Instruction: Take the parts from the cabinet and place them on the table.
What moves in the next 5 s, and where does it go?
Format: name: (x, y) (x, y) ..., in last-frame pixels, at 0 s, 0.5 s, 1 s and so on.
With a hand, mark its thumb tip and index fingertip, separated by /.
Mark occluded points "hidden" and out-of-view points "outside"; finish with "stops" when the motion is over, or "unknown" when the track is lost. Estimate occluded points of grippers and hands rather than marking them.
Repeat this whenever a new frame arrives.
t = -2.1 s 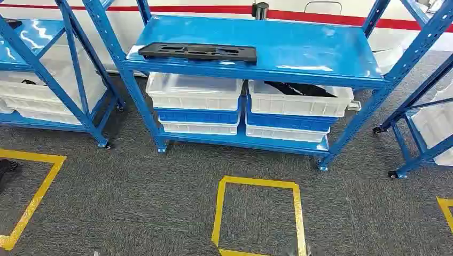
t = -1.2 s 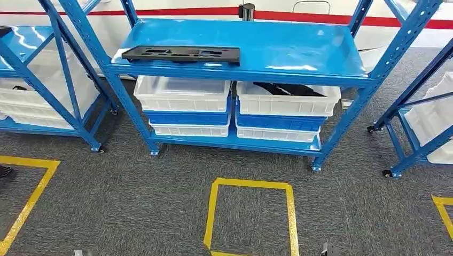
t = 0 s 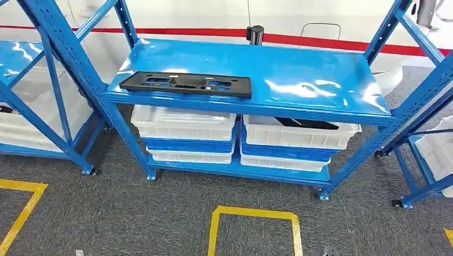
black license plate holder: (187, 83) (191, 96) (196, 110) (202, 127) (190, 138) (203, 139) (202, 139) stops
left robot hand: outside outside outside outside outside outside outside outside (155, 212)/(135, 175) (156, 204)/(149, 168) (150, 195)/(147, 157)

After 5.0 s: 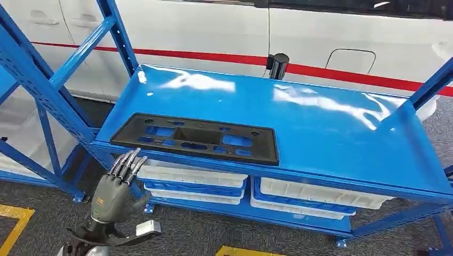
black license plate holder: (199, 139) (199, 139) (199, 139) (199, 139) (200, 138) (204, 137) (208, 135) (213, 134) (212, 131) (209, 128) (210, 125)
left robot hand: (150, 195)/(147, 157) (143, 184)/(147, 146) (143, 175)/(151, 142) (143, 167)/(151, 135) (145, 160)/(153, 126) (153, 157)/(163, 123) (164, 156)/(177, 123) (175, 156)/(191, 123) (184, 148)/(202, 115) (194, 139)/(212, 105) (197, 135)/(214, 102)

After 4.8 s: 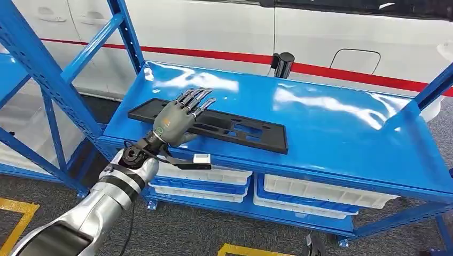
black license plate holder: (210, 125) (210, 125) (209, 125) (207, 126) (196, 124) (184, 121) (173, 119) (163, 117) (159, 116) (160, 113) (170, 112)
left robot hand: (197, 135)/(215, 100) (197, 136)/(212, 105) (197, 134)/(207, 114) (197, 132)/(200, 124) (183, 129)/(185, 120) (168, 125)/(170, 117) (154, 122)/(155, 113) (143, 121)/(144, 111) (139, 121)/(139, 111) (142, 118)/(143, 107) (154, 115)/(155, 105)

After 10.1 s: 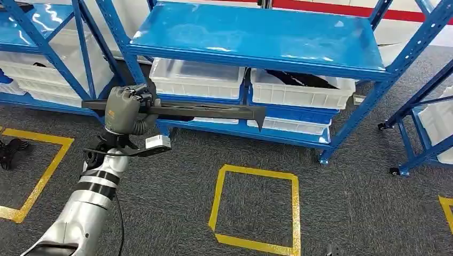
black license plate holder: (173, 109) (177, 113) (175, 120) (178, 121) (177, 116) (178, 114) (178, 113) (177, 114) (178, 110) stops
left robot hand: (157, 113)/(159, 103) (161, 117)/(162, 106) (159, 123)/(161, 112) (162, 124)/(164, 113) (163, 118)/(166, 108) (163, 116)/(166, 105) (163, 115)/(166, 104) (162, 115)/(165, 104) (163, 112)/(166, 101) stops

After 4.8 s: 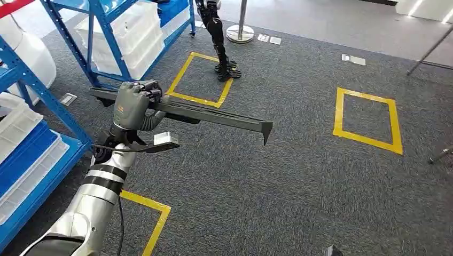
black license plate holder: (180, 110) (178, 110) (177, 110) (178, 108) (172, 105) (171, 109) (171, 112) (174, 112) (177, 112) stops
left robot hand: (164, 112)/(167, 100) (163, 112)/(165, 101) (162, 112)/(164, 101) (161, 111)/(164, 99) (155, 109)/(157, 96) (155, 111)/(158, 99) (155, 113)/(158, 101) (158, 113)/(161, 101) (161, 112)/(164, 101) stops

